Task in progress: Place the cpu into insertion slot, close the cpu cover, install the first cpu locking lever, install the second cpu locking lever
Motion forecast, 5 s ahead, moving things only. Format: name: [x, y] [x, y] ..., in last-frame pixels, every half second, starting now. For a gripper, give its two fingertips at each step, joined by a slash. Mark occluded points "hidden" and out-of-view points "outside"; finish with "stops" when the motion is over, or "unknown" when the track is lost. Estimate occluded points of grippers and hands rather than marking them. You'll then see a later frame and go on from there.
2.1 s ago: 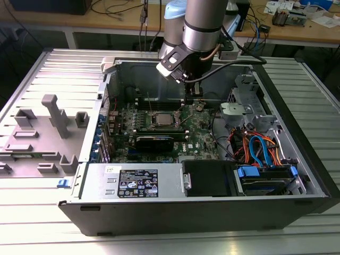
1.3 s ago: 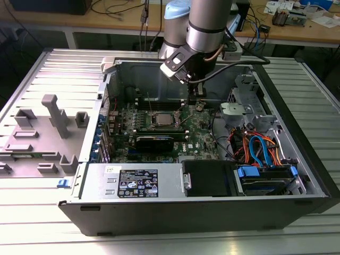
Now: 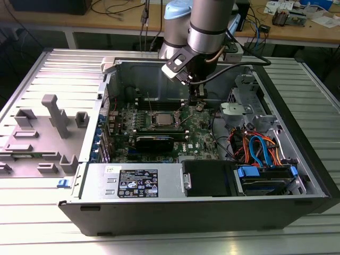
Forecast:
gripper: [192, 105]/[192, 104] [192, 105]/[192, 104] [194, 105]/[193, 105] [197, 106]/[197, 106] [198, 107]/[198, 107] [198, 108]/[198, 108] [194, 109]/[194, 109] stops

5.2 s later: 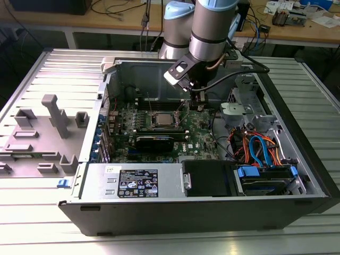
gripper: [193, 109]/[193, 109] [192, 109]/[192, 109] [192, 109]/[192, 109] [191, 109]/[191, 109] [190, 109]/[190, 109] [189, 109]/[189, 109] [188, 109]/[188, 109] [187, 109]/[187, 109] [186, 110]/[186, 109] stops

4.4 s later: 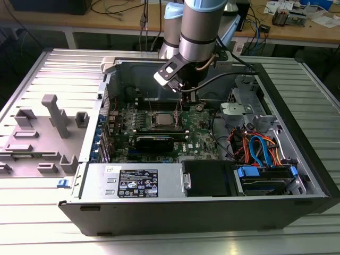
metal CPU socket cover: [178, 110] [178, 110] [178, 110] [177, 110] [174, 113] [171, 115] [168, 117] [165, 119] stops
gripper: [185, 110]/[185, 109] [184, 110]/[184, 109] [183, 110]/[183, 110] [183, 110]/[183, 110] [182, 110]/[182, 110] [182, 110]/[182, 110] [181, 110]/[181, 110] [180, 110]/[180, 110] [176, 110]/[176, 110] [169, 112]/[169, 112] [163, 114]/[163, 114]

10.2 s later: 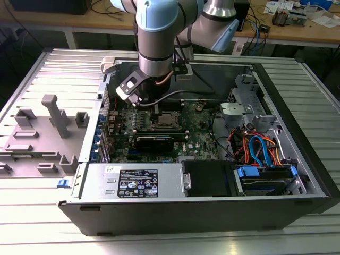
gripper: [155, 119]/[155, 119] [155, 118]/[155, 118] [157, 118]/[157, 118] [161, 118]/[161, 118] [166, 118]/[166, 118] stops

